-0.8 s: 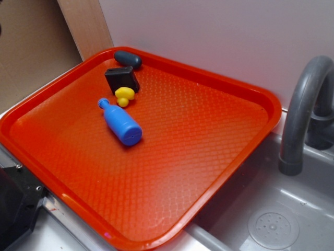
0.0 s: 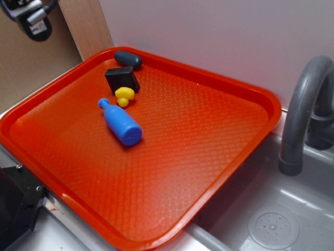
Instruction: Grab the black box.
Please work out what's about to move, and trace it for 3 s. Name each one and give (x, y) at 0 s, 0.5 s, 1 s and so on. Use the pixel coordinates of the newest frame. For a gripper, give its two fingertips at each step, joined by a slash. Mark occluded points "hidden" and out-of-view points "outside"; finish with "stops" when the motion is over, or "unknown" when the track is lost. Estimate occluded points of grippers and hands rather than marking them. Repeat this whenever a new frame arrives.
black box: (122, 81) (122, 81) (122, 81) (122, 79) (112, 62) (90, 30) hidden
yellow rubber duck: (125, 96) (125, 96) (125, 96) (127, 95) (132, 94) (137, 97) (137, 97)
robot's right gripper: (24, 9)/(41, 22) (67, 15)/(71, 33) (96, 39)/(92, 60) (128, 65)/(124, 84) (132, 73)/(130, 86) (92, 22)/(93, 35) outside

